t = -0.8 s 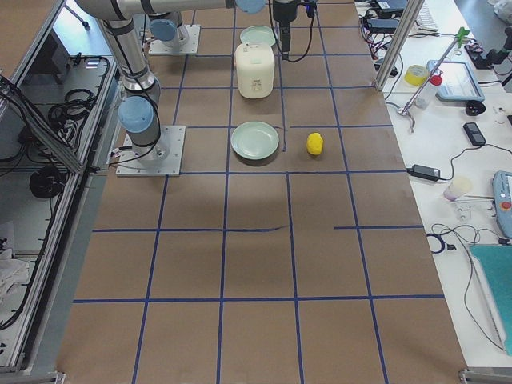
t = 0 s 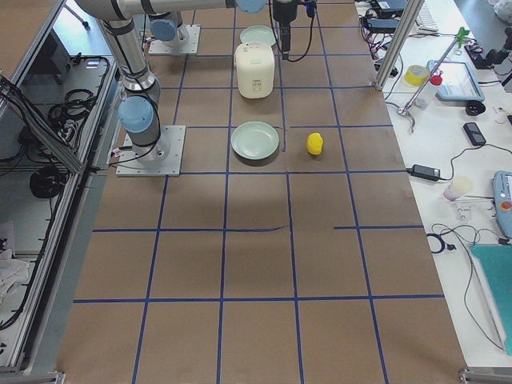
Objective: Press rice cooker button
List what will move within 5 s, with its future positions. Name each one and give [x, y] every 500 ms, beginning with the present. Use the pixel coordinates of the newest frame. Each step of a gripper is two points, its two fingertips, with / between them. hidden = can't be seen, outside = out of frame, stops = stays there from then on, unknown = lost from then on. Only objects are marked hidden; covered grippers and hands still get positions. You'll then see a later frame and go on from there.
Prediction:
black robot gripper: [286, 59]/[286, 58] [285, 59]/[285, 58] [282, 58]/[282, 56] [277, 56]/[277, 54] [271, 56]/[271, 54] [264, 57]/[264, 56] [257, 58]/[257, 57] [256, 61]/[256, 59] [255, 62]/[255, 61] [261, 60]/[261, 58] [266, 58]/[266, 56]

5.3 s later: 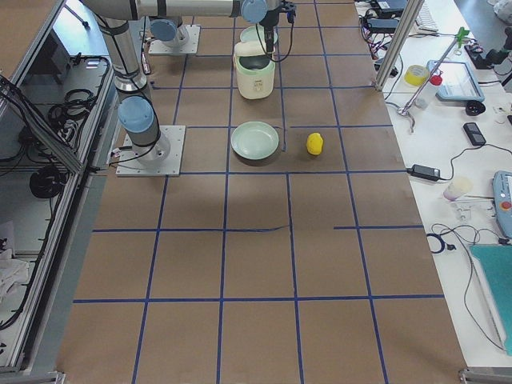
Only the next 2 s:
cream rice cooker lid: [253, 48] [253, 38] [253, 28] stops
black robot gripper: [270, 57]/[270, 55] [277, 57]/[277, 55] [284, 57]/[284, 55] stops

